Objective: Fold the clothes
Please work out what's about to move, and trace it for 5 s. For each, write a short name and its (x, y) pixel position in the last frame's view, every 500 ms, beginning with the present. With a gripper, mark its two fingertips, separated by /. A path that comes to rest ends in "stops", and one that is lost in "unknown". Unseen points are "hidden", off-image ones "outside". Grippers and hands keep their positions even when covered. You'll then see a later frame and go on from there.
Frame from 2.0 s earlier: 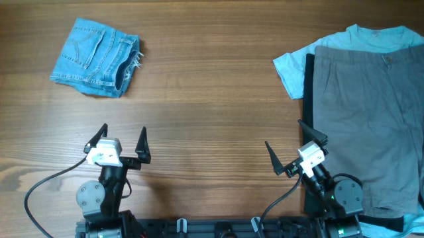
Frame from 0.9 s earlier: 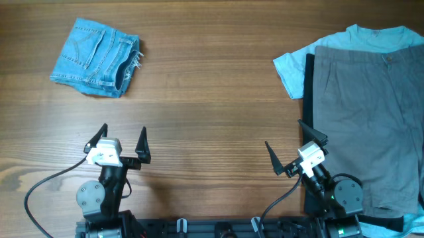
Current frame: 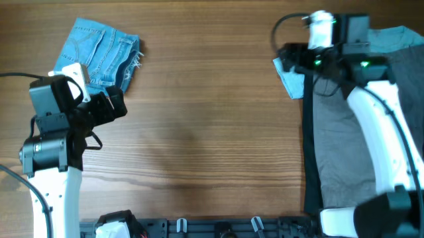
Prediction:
grey shorts: (371, 129) (371, 129) (320, 124) (270, 119) (258, 119) (259, 119) (248, 116) (189, 100) (189, 100) (189, 100) (192, 99)
folded blue denim shorts: (97, 58) (97, 58) (97, 58) (97, 58) (97, 58) (97, 58) (94, 58) (82, 56) stops
robot's left gripper: (85, 103)/(121, 93) (91, 111)/(125, 101) (91, 112)/(125, 101) (45, 98)/(91, 86) (139, 64)/(164, 63) (194, 87)/(209, 93) (167, 80)/(167, 80) (120, 81)/(132, 75) (157, 103)/(170, 102) (156, 108)/(173, 107) (154, 111)/(174, 109)
robot's right gripper: (283, 52)/(310, 53) (318, 80)/(329, 82) (344, 54)/(344, 54) (149, 132)/(171, 99) (276, 36)/(311, 42) (269, 43)/(302, 49) (270, 46)/(301, 52) (272, 72)/(281, 74) (261, 57)/(262, 57) (255, 56)/(261, 57) (269, 18)/(287, 22)

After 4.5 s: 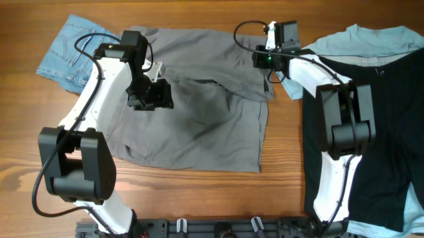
grey shorts: (189, 100) (192, 99) (195, 97) (199, 95) (213, 89) (207, 98) (207, 98) (207, 97) (206, 95) (208, 95) (210, 95)
robot's left gripper: (156, 108)/(173, 107) (154, 111)/(174, 109) (130, 95)/(145, 91) (130, 100)/(145, 96) (128, 112)/(146, 107) (122, 154)/(138, 143) (131, 143)/(143, 133) (165, 127)/(165, 127) (157, 112)/(171, 108) (117, 152)/(134, 139) (133, 152)/(133, 152)
robot's right gripper: (255, 56)/(261, 57) (269, 18)/(287, 22) (271, 98)/(283, 102) (275, 103)/(275, 103) (290, 86)/(318, 94) (282, 116)/(307, 127) (286, 137)/(288, 138) (290, 119)/(295, 121) (279, 133)/(280, 133) (272, 106)/(274, 108) (277, 133)/(286, 141)

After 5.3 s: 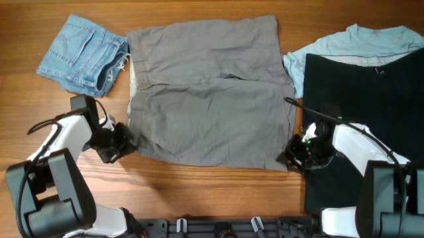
grey shorts: (211, 95) (213, 96) (213, 97) (214, 86) (208, 101) (209, 100) (210, 97) (210, 98) (198, 102) (196, 102) (187, 106)
robot's left gripper: (135, 149)/(135, 149) (135, 149)/(135, 149) (135, 149)/(136, 149) (132, 147)/(132, 147) (100, 146)/(100, 146) (106, 118)/(106, 118) (98, 115)/(112, 104) (125, 94)/(135, 92) (109, 99)/(109, 99) (112, 104)/(115, 102) (115, 140)/(115, 140)
robot's right gripper: (278, 161)/(286, 168) (277, 160)/(293, 173) (276, 168)/(288, 180) (300, 134)/(300, 134) (314, 102)/(314, 102) (284, 61)/(284, 61) (247, 51)/(270, 56) (255, 80)/(271, 83) (256, 80)/(273, 83) (258, 84)/(277, 87) (270, 112)/(280, 114)

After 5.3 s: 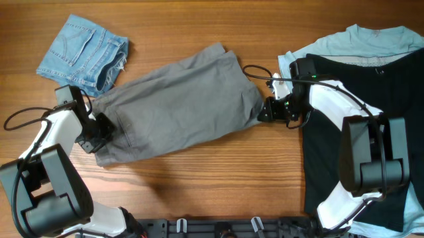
grey shorts: (180, 108) (178, 110) (200, 113) (209, 114) (204, 114) (201, 115) (192, 117) (179, 119) (189, 116) (190, 116) (217, 111)
robot's left gripper: (110, 139)/(111, 139) (103, 142)/(111, 136) (123, 131)/(136, 125) (129, 116)/(131, 115) (140, 138)/(150, 134) (96, 145)/(119, 126) (137, 130)/(137, 129) (105, 87)/(105, 87) (200, 98)/(207, 97) (178, 106)/(181, 105) (174, 133)/(184, 130)
robot's right gripper: (259, 119)/(263, 119) (284, 108)/(301, 111) (248, 108)/(249, 108) (271, 90)/(272, 90) (250, 113)/(250, 113) (250, 113)/(250, 114) (250, 114)/(250, 114) (266, 104)/(267, 104) (271, 104)/(272, 104) (255, 98)/(258, 97) (214, 103)/(214, 103)

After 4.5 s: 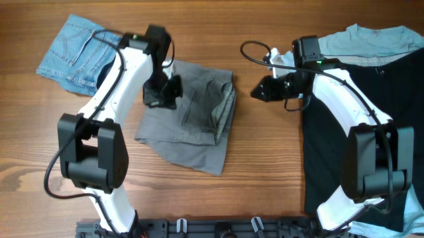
grey shorts: (190, 116) (219, 110) (239, 107) (237, 102) (227, 94) (232, 93) (207, 94) (99, 8) (117, 7) (103, 25) (91, 42)
robot's left gripper: (176, 107)/(176, 107) (173, 132)/(188, 129) (180, 122)/(181, 122) (202, 113)/(202, 113) (164, 97)/(186, 84) (208, 102)/(226, 93) (193, 106)/(194, 105) outside outside (102, 6)/(102, 5) (73, 68)/(77, 52)
robot's right gripper: (251, 94)/(253, 94) (217, 102)/(217, 102) (276, 92)/(278, 92) (273, 80)/(277, 80) (247, 104)/(247, 104) (247, 103)/(247, 103) (264, 89)/(266, 89) (272, 82)/(275, 82) (273, 90)/(276, 90) (272, 95)/(276, 95) (267, 95)/(281, 95)

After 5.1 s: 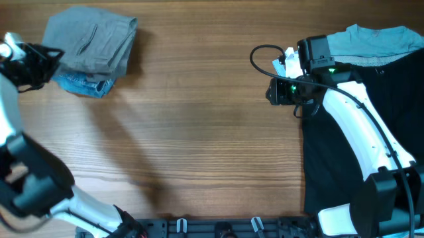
robot's left gripper: (63, 62)/(66, 52) (94, 71)/(96, 70) (52, 68)/(81, 65) (52, 88)/(99, 85) (53, 88)/(100, 85) (53, 88)/(100, 85) (55, 88)/(101, 85) (98, 106)/(140, 115) (125, 122)/(160, 133) (128, 123)/(162, 134) (128, 123)/(162, 134)
robot's right gripper: (267, 95)/(281, 95) (268, 99)/(282, 100) (288, 95)/(324, 87) (297, 119)/(336, 108) (286, 124)/(325, 106) (273, 135)/(305, 120) stops

